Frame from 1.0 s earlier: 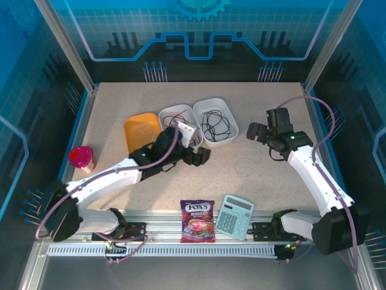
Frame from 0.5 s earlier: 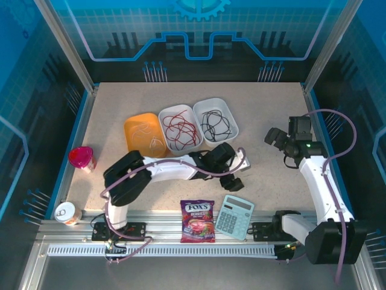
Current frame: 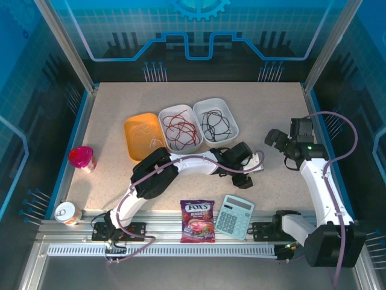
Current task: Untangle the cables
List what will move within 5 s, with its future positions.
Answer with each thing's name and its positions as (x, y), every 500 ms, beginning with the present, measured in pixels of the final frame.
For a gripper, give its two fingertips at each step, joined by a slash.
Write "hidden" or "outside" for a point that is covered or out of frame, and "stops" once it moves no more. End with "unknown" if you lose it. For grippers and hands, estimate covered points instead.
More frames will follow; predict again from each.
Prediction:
thin white cable: (247, 163) (247, 163) hidden hidden hidden hidden (145, 137) stops
robot's left gripper: (247, 173)/(250, 184) (245, 172)/(247, 176) (243, 171)/(243, 172) (235, 145)/(235, 145) (201, 119)/(201, 119) (153, 117)/(153, 117) (136, 132)/(140, 132) (120, 138)/(142, 132) (112, 145)/(135, 140) (120, 141)/(141, 139) (123, 132)/(143, 131)
robot's right gripper: (272, 138)/(292, 150) (271, 138)/(290, 149) (271, 138)/(291, 149) (272, 138)/(292, 149) (271, 136)/(291, 147) (270, 135)/(289, 146) (266, 136)/(285, 146) (270, 138)/(291, 146) (260, 140)/(281, 141) (255, 135)/(276, 134) (250, 138)/(270, 136)

